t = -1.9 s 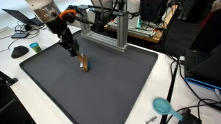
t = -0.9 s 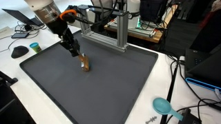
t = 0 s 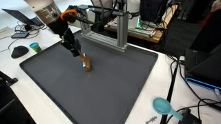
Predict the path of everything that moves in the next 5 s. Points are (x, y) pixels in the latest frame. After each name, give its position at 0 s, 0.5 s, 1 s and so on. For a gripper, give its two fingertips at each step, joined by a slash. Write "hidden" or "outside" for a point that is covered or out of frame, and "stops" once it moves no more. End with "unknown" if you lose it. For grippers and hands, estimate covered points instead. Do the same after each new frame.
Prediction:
wooden hand roller: (85, 63) (86, 62) (92, 61) (95, 60) (93, 51) (85, 56) (83, 61) (86, 59) (86, 60) (85, 60) (83, 61)
gripper: (77, 47)/(76, 52) (77, 47)/(77, 52) (81, 48)/(81, 52) (85, 48)/(85, 52) (85, 35)/(88, 39) (76, 37)/(80, 40) (77, 44)/(80, 48) (79, 44)/(83, 48) (79, 45)/(82, 48) (76, 46)/(80, 49) (76, 46)/(79, 50)

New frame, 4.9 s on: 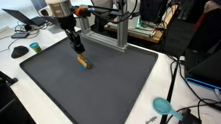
wooden hand roller: (83, 61) (83, 61) (82, 62) (82, 62) (82, 63) (81, 63) (76, 67) (72, 69) (66, 62) (72, 56) (77, 56)
gripper: (76, 46)/(79, 49) (75, 47)/(79, 50) (75, 47)/(78, 50) (75, 47)/(78, 50) (74, 47)/(78, 51) (74, 48)/(77, 51) (71, 51)/(74, 54) (66, 53)/(69, 56) (61, 42)/(60, 45) (67, 38)/(63, 42) (74, 40)/(68, 44)

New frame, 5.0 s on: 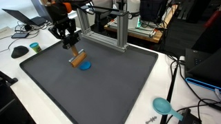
wooden hand roller: (77, 56) (78, 58) (80, 60) (82, 61) (82, 61) (82, 61) (83, 62) stops
gripper: (74, 40)/(68, 44) (76, 42)/(70, 46) (77, 45)/(72, 49) (79, 46)/(74, 50) stops

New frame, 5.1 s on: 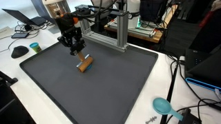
wooden hand roller: (84, 62) (84, 62) (83, 62) (82, 62) (81, 61) (81, 61) (79, 61) (76, 60) (77, 55) (85, 47) (92, 38)
gripper: (80, 47)/(75, 51) (80, 47)/(74, 51) (79, 47)/(74, 51) (78, 47)/(73, 51) (78, 47)/(73, 51) (78, 47)/(73, 51) (76, 46)/(71, 50) (71, 46)/(66, 50) (72, 40)/(67, 44) (76, 29)/(74, 34) (89, 21)/(91, 25)

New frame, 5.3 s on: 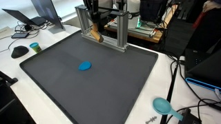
wooden hand roller: (96, 33) (98, 31) (100, 30) (104, 27) (108, 25) (110, 25) stops
gripper: (91, 15)/(94, 18) (93, 11)/(97, 14) (95, 13)/(100, 15) (99, 10)/(105, 12) (103, 9)/(108, 10) (107, 8)/(112, 9) (106, 7)/(114, 8) outside/(115, 3) outside outside (76, 12)/(90, 17)

